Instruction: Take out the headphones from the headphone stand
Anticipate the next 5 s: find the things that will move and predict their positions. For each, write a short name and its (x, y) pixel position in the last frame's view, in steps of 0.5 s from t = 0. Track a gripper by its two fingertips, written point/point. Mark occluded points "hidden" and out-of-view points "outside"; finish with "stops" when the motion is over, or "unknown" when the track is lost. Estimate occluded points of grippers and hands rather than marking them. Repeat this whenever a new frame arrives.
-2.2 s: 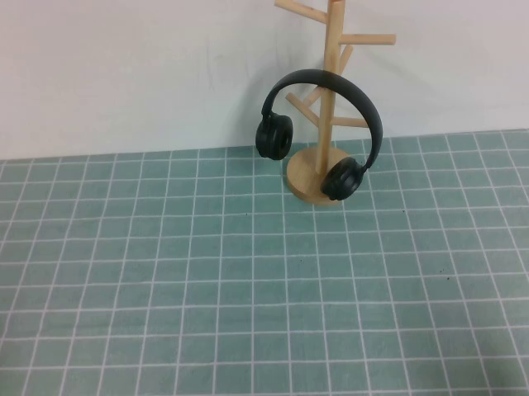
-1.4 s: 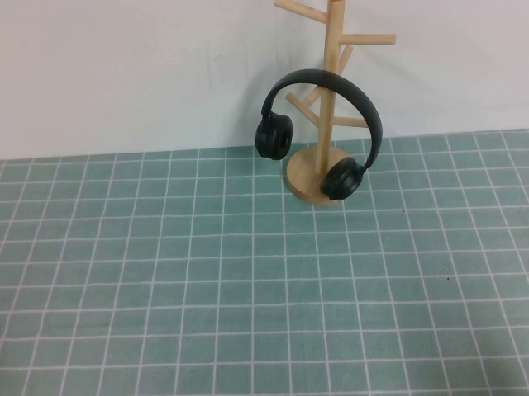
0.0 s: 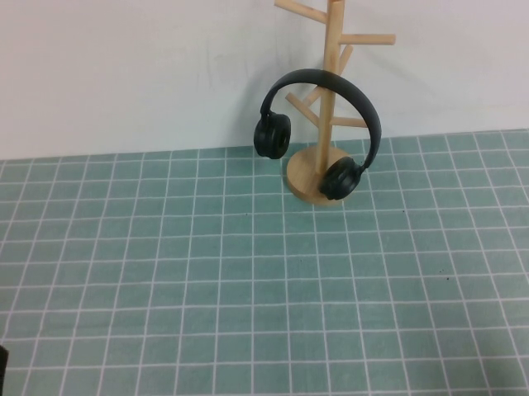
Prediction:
right gripper: outside outside outside outside outside outside outside outside outside (338, 179)/(349, 142) (330, 161)/(336, 128)
left gripper: (6, 351)/(0, 346) (4, 350)/(0, 346) (2, 350)/(0, 346) (2, 350)/(0, 346) (2, 350)/(0, 346) (5, 358)/(1, 352) (7, 371)/(1, 362) stops

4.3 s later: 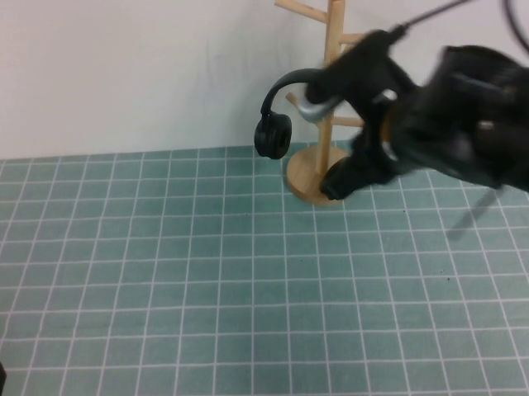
black headphones: (318, 134) (318, 134) (317, 134) (316, 137) (312, 150) (303, 154) (286, 185) (258, 263) (258, 304) stops
right gripper: (341, 186)/(354, 147) (333, 168)/(341, 134) (326, 150)/(328, 121) (321, 138)/(327, 113) (321, 144)/(327, 132) (314, 141)/(320, 132) (297, 166)/(304, 157) (270, 234)/(278, 225) (264, 266)/(274, 262) (288, 213)/(336, 213) (451, 233)/(489, 180)

